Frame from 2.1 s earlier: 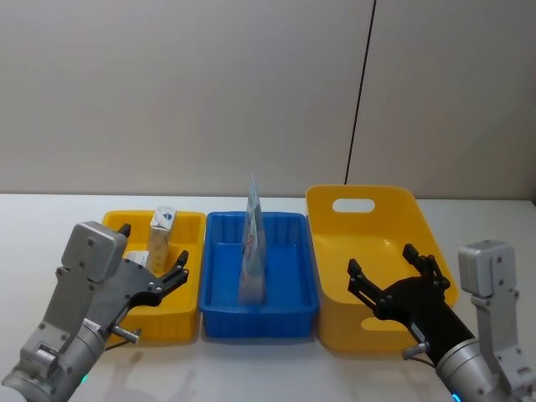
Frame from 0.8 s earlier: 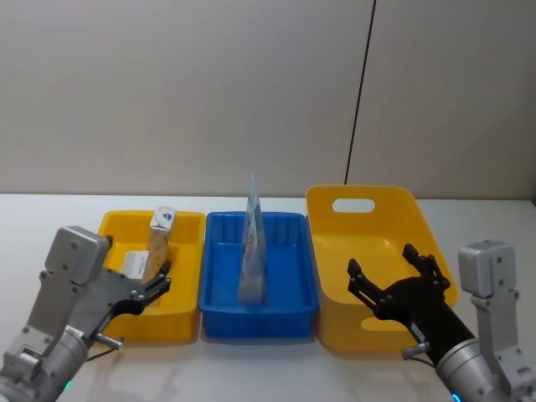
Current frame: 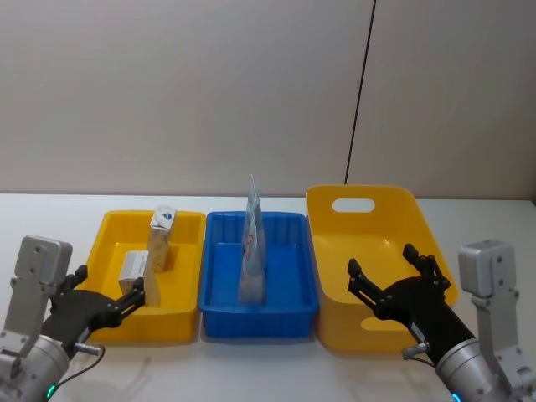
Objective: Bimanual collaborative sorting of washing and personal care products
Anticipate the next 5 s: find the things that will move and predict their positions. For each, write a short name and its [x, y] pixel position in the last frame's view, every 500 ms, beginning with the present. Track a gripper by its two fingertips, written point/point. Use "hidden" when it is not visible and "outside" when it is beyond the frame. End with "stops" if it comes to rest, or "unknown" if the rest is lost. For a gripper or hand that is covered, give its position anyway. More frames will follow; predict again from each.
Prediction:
robot's left gripper: [87, 269]/[140, 283] [94, 263]/[145, 272] [109, 265]/[158, 272] [120, 264]/[168, 271] [119, 266]/[167, 273] [114, 264]/[162, 271] [111, 262]/[159, 268] [110, 261]/[158, 268] [113, 266]/[161, 272] [116, 268]/[163, 274] [118, 272]/[153, 276]

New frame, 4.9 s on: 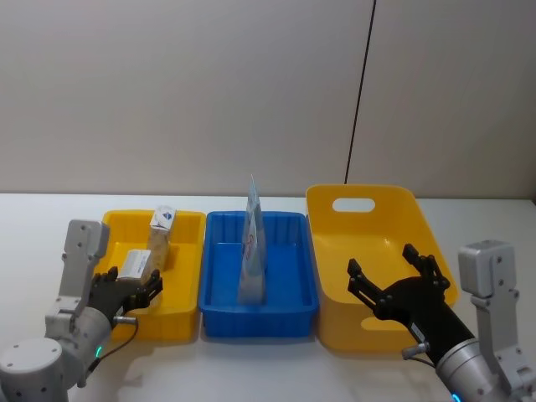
white patterned soap box: [139, 280] [137, 280] [130, 273] [117, 254] [110, 242] [114, 255] [118, 269] [139, 292] [171, 323] [204, 354] [224, 346]
robot's left gripper: [117, 271]/[157, 275] [124, 276]/[144, 278] [120, 271]/[141, 274] [101, 239]/[123, 244] [93, 216]/[115, 226] [94, 217]/[113, 232] [103, 238]/[117, 259] [126, 271]/[133, 298] [164, 309]/[165, 340] [200, 324]/[199, 356] [226, 322]/[225, 353]
robot's right gripper: [351, 262]/[405, 246] [351, 262]/[405, 246] [351, 262]/[405, 246] [351, 262]/[405, 246] [351, 262]/[405, 246] [351, 262]/[405, 246] [351, 262]/[405, 246] [351, 262]/[405, 246] [347, 264]/[399, 245] [337, 272]/[383, 244] [327, 296]/[363, 256]

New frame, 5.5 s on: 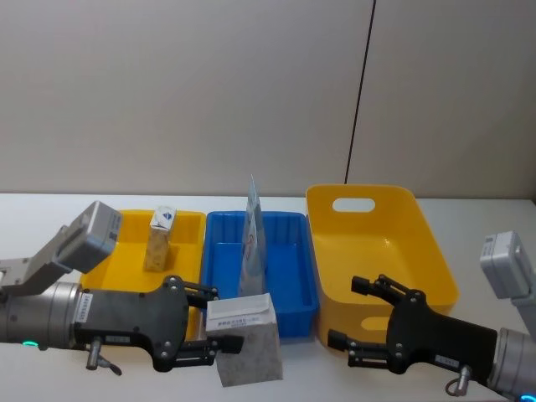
white patterned soap box: [244, 339] [250, 334] [257, 330] [258, 329] [258, 329] [258, 329] [257, 326] [258, 322] [258, 317] [266, 317] [292, 307]
robot's left gripper: [242, 312]/[242, 342] [252, 305]/[252, 334] [255, 303]/[255, 332] [256, 302]/[256, 332] [256, 302]/[256, 332] [256, 302]/[256, 332] [256, 302]/[256, 331] [256, 301]/[256, 330] [258, 301]/[257, 337] [256, 286]/[256, 352] [256, 285]/[255, 352]
robot's right gripper: [328, 334]/[353, 281] [345, 389]/[351, 323] [351, 400]/[350, 332] [335, 387]/[337, 320] [301, 376]/[307, 311] [271, 367]/[280, 305] [252, 354]/[260, 305] [251, 340]/[254, 317] [249, 338]/[251, 314] [254, 342]/[257, 318] [279, 330]/[284, 307]

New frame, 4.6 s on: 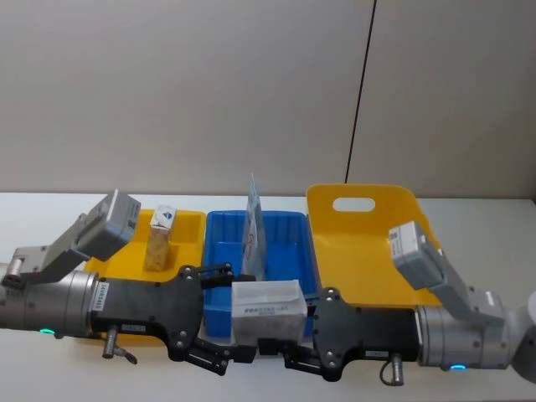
white patterned soap box: [269, 317] [300, 303] [348, 286] [385, 265] [405, 248] [394, 222] [377, 198] [359, 180] [352, 172] [347, 174] [355, 204]
robot's right gripper: [259, 341]/[262, 316] [290, 324]/[295, 301] [337, 306]/[346, 286] [373, 283]/[386, 267] [393, 263]/[409, 252] [392, 236]/[410, 228] [368, 211]/[385, 204] [353, 190]/[369, 183] [347, 185]/[363, 179] [344, 188]/[359, 182] [348, 190]/[365, 183]

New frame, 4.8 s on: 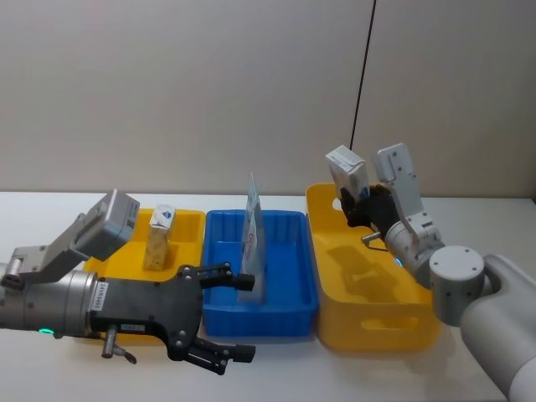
white patterned soap box: [348, 175] [365, 247] [405, 298] stops
robot's right gripper: [346, 189]/[362, 183] [346, 191]/[376, 180] [343, 185]/[387, 171] [342, 174]/[390, 160] [339, 196]/[392, 182] [328, 225]/[383, 212] [305, 252]/[360, 239] [271, 271]/[323, 252] [244, 275]/[294, 252] [231, 271]/[280, 248] [227, 263]/[275, 242]

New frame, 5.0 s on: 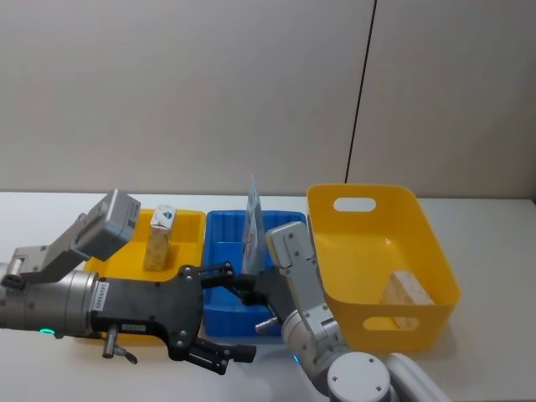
light blue and white refill pouch: [252, 260] [252, 260] [253, 260] [257, 260] [264, 260] [273, 247] [283, 218] [292, 188] [334, 170] [368, 178] [372, 204]
robot's right gripper: [227, 263]/[275, 242] [230, 254]/[278, 235] [240, 245]/[273, 233] [254, 243]/[264, 239] [266, 245]/[267, 245] [271, 227]/[273, 227] [275, 193]/[277, 193] [304, 155]/[306, 155] [349, 138]/[351, 138] [380, 147]/[382, 147] [390, 165]/[392, 165]

